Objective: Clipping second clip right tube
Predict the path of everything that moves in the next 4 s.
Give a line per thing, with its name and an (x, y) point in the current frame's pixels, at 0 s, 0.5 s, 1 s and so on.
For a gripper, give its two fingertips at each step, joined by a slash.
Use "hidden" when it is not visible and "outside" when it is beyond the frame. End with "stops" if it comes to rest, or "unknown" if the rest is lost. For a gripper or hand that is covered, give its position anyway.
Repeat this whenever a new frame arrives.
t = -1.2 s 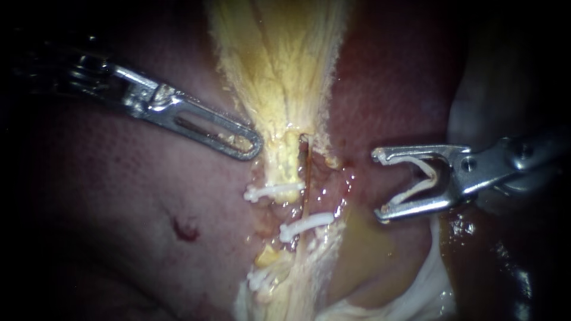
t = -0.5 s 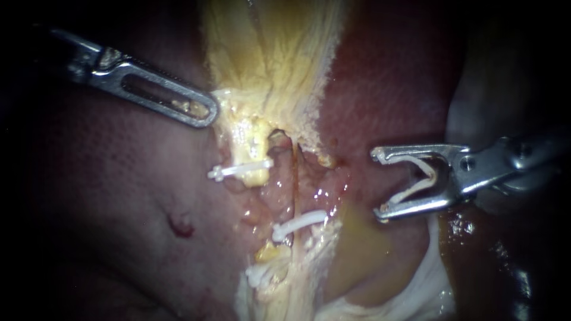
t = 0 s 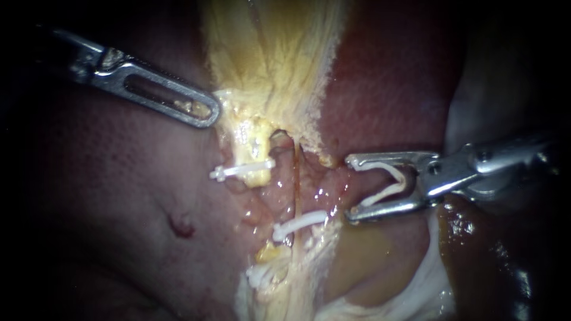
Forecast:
white surgical clip: (381, 186) (358, 191) (334, 197) (312, 203) (305, 227) (306, 236) (308, 240) (306, 238) (308, 235)
thin reddish tube: (296, 190) (297, 190) (297, 191) (298, 191) (298, 193) (300, 195) (303, 197) (306, 198) (309, 196)
right gripper: (347, 160)/(347, 217) (327, 169)/(325, 220) (307, 177)/(302, 224) (287, 186)/(281, 230) (276, 210)/(278, 254) (275, 222)/(281, 264) (275, 230)/(283, 267) (272, 238)/(276, 255) (273, 237)/(276, 246)

